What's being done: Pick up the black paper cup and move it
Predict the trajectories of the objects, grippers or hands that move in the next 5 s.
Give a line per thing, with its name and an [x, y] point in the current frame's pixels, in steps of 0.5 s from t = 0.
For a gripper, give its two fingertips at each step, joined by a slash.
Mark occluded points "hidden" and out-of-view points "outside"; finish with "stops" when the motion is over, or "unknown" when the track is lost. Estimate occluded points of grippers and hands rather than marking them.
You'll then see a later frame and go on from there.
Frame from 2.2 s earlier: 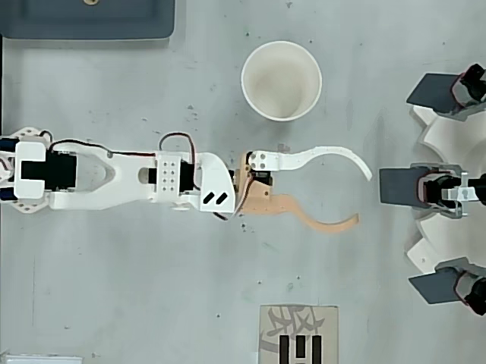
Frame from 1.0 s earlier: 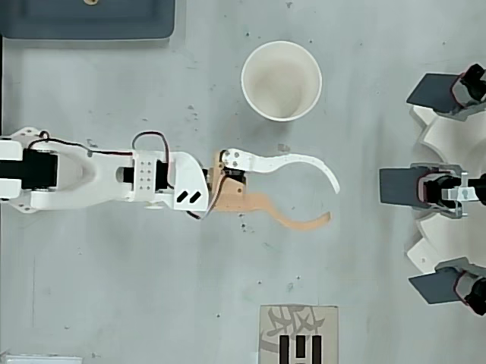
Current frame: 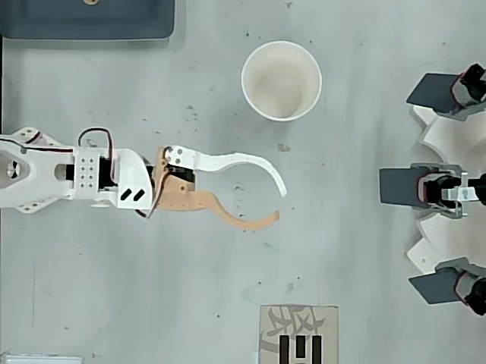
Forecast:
gripper: [256, 186]/[256, 186] [240, 184]/[240, 184] [224, 160]/[224, 160] [220, 145]/[215, 116] [217, 135]/[207, 84] [219, 131]/[208, 80] [228, 126]/[216, 76] [253, 120]/[242, 72] [271, 114]/[260, 67] [281, 97]/[267, 52] [285, 95]/[274, 57]

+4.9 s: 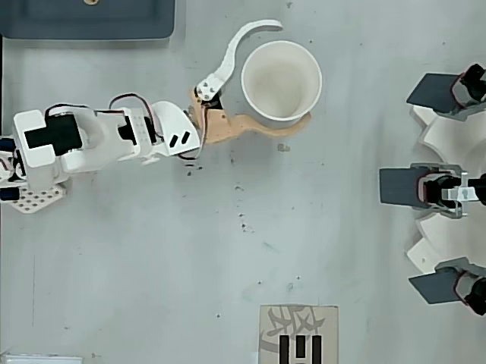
paper cup with white interior: [280, 83] [280, 84] [277, 92] [271, 94] [253, 97] [238, 112] [235, 139] [243, 165] [269, 179] [296, 184] [317, 184]
gripper: [285, 95]/[273, 55] [285, 96]/[278, 73] [285, 97]/[281, 86] [277, 98]/[274, 88] [260, 101]/[257, 91] [243, 114]/[241, 105] [242, 137]/[241, 126] [248, 169]/[248, 159] [276, 181]/[276, 170] [305, 185]/[306, 175] [323, 186]/[323, 175]

